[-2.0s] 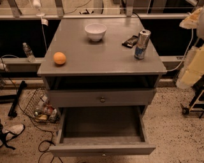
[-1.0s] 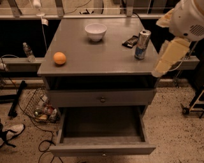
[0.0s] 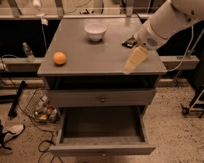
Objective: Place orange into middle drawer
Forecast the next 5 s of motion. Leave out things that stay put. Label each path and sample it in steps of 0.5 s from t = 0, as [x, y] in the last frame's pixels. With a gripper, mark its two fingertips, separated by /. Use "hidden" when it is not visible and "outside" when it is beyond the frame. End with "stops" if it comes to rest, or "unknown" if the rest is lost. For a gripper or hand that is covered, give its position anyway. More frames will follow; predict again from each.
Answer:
orange: [60, 58] [60, 58] [60, 58] [60, 58] [60, 58] [59, 58] [59, 58] [61, 56] [66, 54] [79, 58] [92, 62]
robot gripper with yellow fingers: [126, 73]/[134, 36] [110, 70]/[114, 38] [92, 69]/[94, 39] [79, 71]/[79, 41] [68, 73]/[69, 45] [64, 68]/[64, 49] [59, 63]/[60, 53] [61, 62]/[61, 53] [68, 60]/[66, 50] [81, 64]/[79, 53] [95, 68]/[91, 57]

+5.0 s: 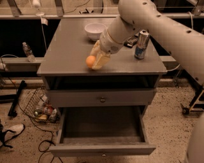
orange: [92, 62] [109, 67] [120, 73] [120, 80] [120, 82] [124, 92] [129, 102] [130, 110] [131, 118] [130, 121] [128, 125]
robot gripper with yellow fingers: [95, 68]/[91, 57] [112, 73]/[108, 62] [123, 79]/[119, 67] [121, 86]/[120, 75] [121, 88]/[120, 77] [124, 97]/[125, 87] [127, 107]/[132, 97] [126, 115]/[133, 106] [126, 123]/[134, 115] [125, 125]/[134, 117] [122, 128]/[132, 122]

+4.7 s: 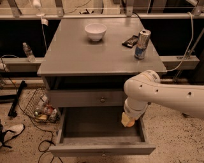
orange: [129, 122] [127, 126] [124, 131] [121, 134] [120, 135] [118, 135] [116, 134] [115, 133] [114, 133] [114, 133] [112, 133]
robot gripper with yellow fingers: [125, 126]/[134, 118] [121, 130]/[131, 124] [118, 133]/[129, 129] [116, 136]/[127, 133] [114, 136]/[125, 134] [113, 137]/[124, 135] [111, 136]/[122, 134] [109, 135]/[120, 134] [109, 134]/[120, 133] [109, 134]/[120, 133] [106, 135]/[124, 133]

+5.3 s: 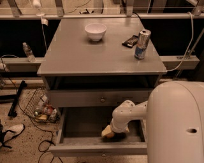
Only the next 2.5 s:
robot gripper with yellow fingers: [103, 135]/[128, 132] [103, 131]/[130, 129] [104, 128]/[132, 126] [112, 122]/[141, 122] [120, 116]/[150, 117] [126, 112]/[156, 115]

